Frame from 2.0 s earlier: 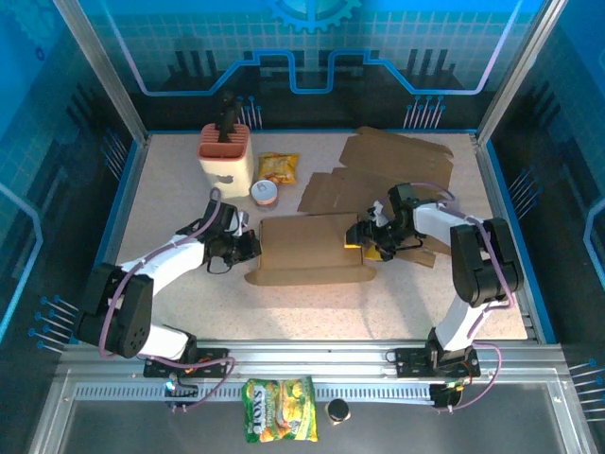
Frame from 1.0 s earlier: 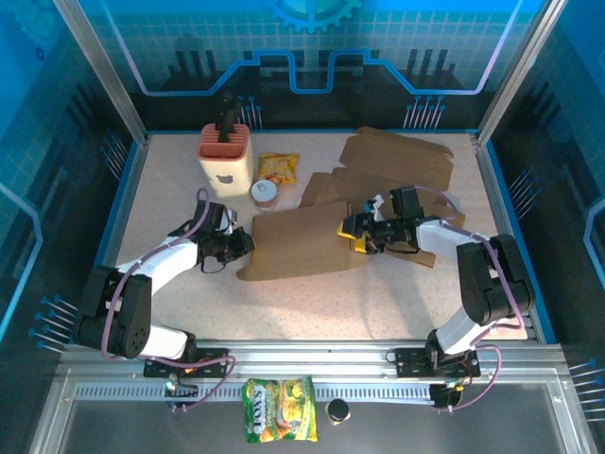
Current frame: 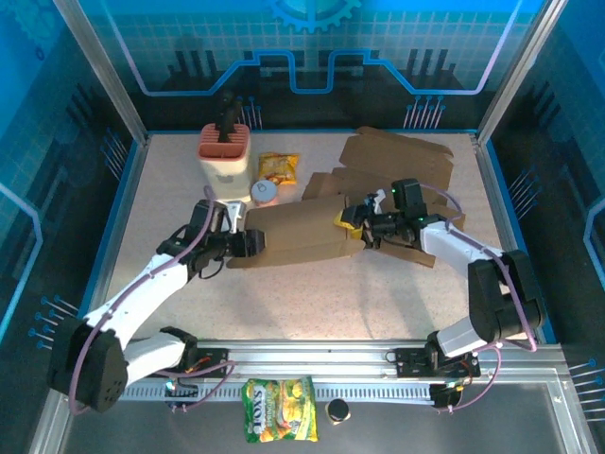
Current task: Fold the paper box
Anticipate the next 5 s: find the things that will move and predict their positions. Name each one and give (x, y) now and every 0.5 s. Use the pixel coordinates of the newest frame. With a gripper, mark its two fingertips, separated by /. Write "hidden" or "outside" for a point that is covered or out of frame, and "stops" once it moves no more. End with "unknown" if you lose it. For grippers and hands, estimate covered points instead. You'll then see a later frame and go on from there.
brown cardboard box: (298, 233) (301, 243) (305, 253) (309, 262) (315, 267) (315, 256) (308, 250) stops
robot's left gripper: (245, 239)/(264, 240) (272, 214)/(291, 239) (291, 243)/(295, 279) (291, 245)/(292, 280) (296, 255)/(295, 279) (298, 246)/(299, 265) (291, 242)/(297, 259) (286, 242)/(293, 260) stops
robot's right gripper: (335, 224)/(341, 236) (344, 229)/(350, 244) (353, 240)/(357, 257) (353, 255)/(357, 272) (355, 265)/(358, 284) (375, 226)/(379, 255) (373, 221)/(385, 241) (332, 229)/(346, 246) (331, 237)/(342, 251) stops

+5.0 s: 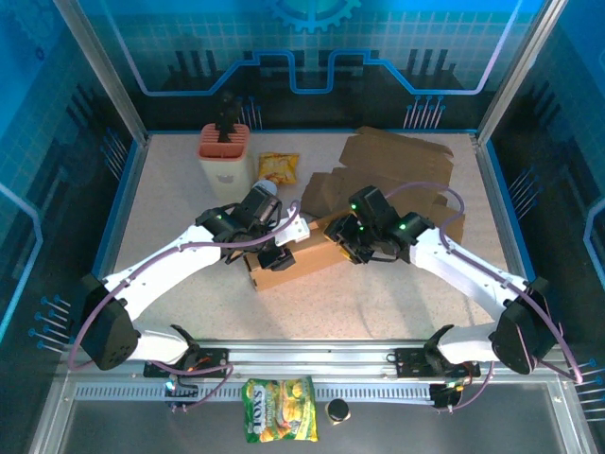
robot's right gripper: (328, 237)/(341, 250) (309, 238)/(327, 254) (304, 246)/(319, 258) (303, 245)/(321, 258) (370, 194)/(385, 199) (354, 214)/(368, 215) (355, 223)/(364, 222) (358, 222)/(364, 220) (360, 223)/(361, 222) stops

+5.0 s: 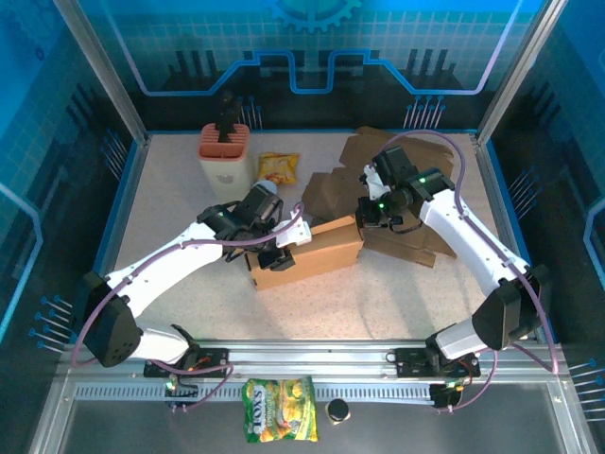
robot's left gripper: (288, 247)/(292, 261) (289, 246)/(293, 260) (289, 245)/(293, 260) (283, 236)/(293, 257) (274, 225)/(289, 246) (242, 211)/(256, 217) (227, 239)/(243, 244) (230, 242)/(243, 247) (234, 245)/(240, 247) (239, 244)/(239, 244) (243, 245)/(243, 245)

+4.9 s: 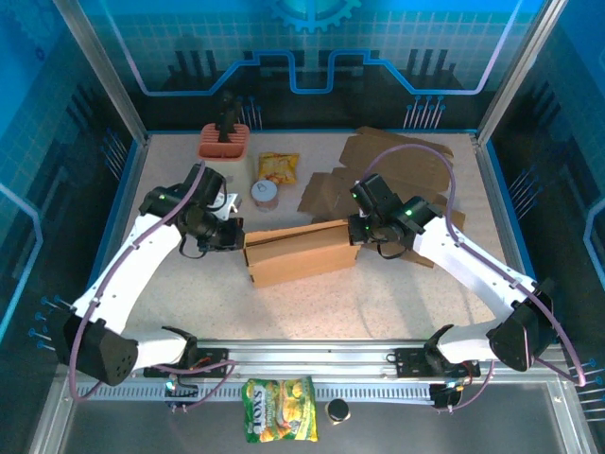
brown cardboard box: (302, 253) (305, 253) (307, 252) (307, 253) (309, 254) (311, 255) stops
robot's left gripper: (242, 246)/(242, 246) (246, 246)/(246, 246) (250, 242)/(250, 242) (249, 247)/(249, 247) (251, 254)/(251, 254) (254, 258)/(254, 258) (255, 254)/(255, 254) (255, 254)/(255, 254) (256, 254)/(256, 254) (247, 260)/(264, 258) (250, 257)/(262, 248)
robot's right gripper: (358, 230)/(358, 229) (358, 229)/(359, 229) (359, 228)/(360, 228) (359, 228)/(359, 227) (358, 227)/(359, 227) (360, 229)/(361, 229) (357, 238)/(376, 240) (369, 220)/(381, 247) (365, 230)/(372, 254) (366, 239)/(372, 255) (366, 239)/(372, 256)

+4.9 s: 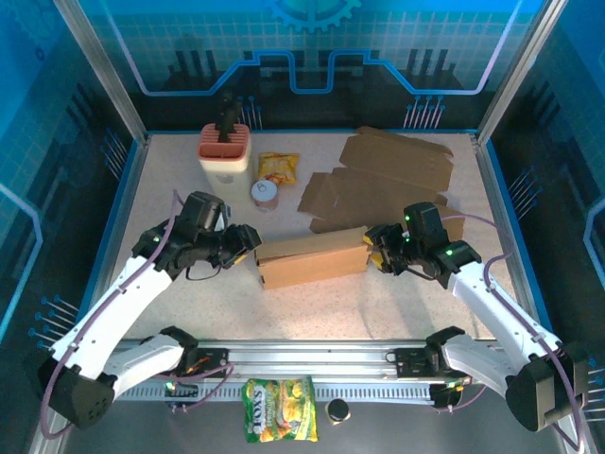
brown cardboard box: (313, 258) (314, 258) (315, 259) (318, 263) (315, 265) (294, 268) (257, 264) (236, 256) (278, 252) (321, 260) (332, 264)
robot's left gripper: (247, 253)/(259, 244) (254, 265)/(263, 258) (255, 265)/(262, 261) (257, 266)/(264, 264) (257, 268)/(265, 267) (233, 278)/(251, 273) (211, 278)/(230, 270) (197, 275)/(217, 262) (207, 230)/(226, 222) (242, 228)/(261, 237) (259, 235)/(272, 248)
robot's right gripper: (366, 239)/(372, 256) (366, 240)/(372, 256) (364, 231)/(377, 256) (365, 231)/(376, 265) (363, 252)/(369, 275) (340, 256)/(344, 273) (298, 250)/(304, 264) (279, 242)/(285, 255) (317, 243)/(321, 261) (379, 261)/(380, 279) (380, 263)/(381, 281)

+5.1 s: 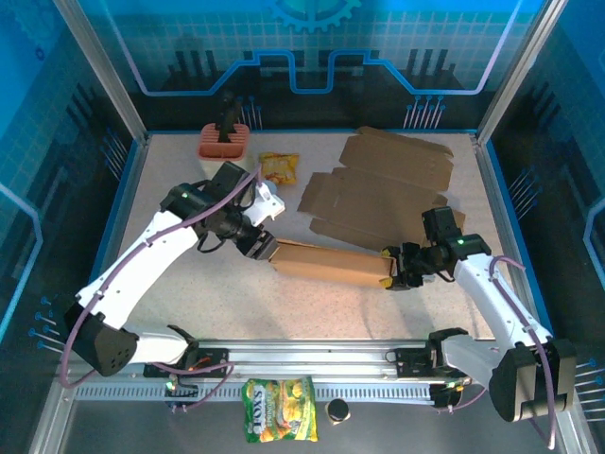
robot's left gripper: (262, 237)/(274, 249) (268, 242)/(272, 246) (273, 246)/(273, 246) (274, 249)/(274, 249) (275, 249)/(275, 250) (277, 250)/(277, 250) (282, 244)/(282, 244) (283, 243)/(283, 243) (268, 252)/(287, 251) (272, 250)/(287, 247) (279, 241)/(286, 239)
robot's right gripper: (380, 263)/(382, 281) (381, 265)/(382, 282) (381, 265)/(383, 283) (381, 265)/(383, 283) (381, 266)/(382, 283) (381, 263)/(381, 284) (390, 230)/(396, 264) (392, 247)/(397, 272) (389, 256)/(395, 274) stops

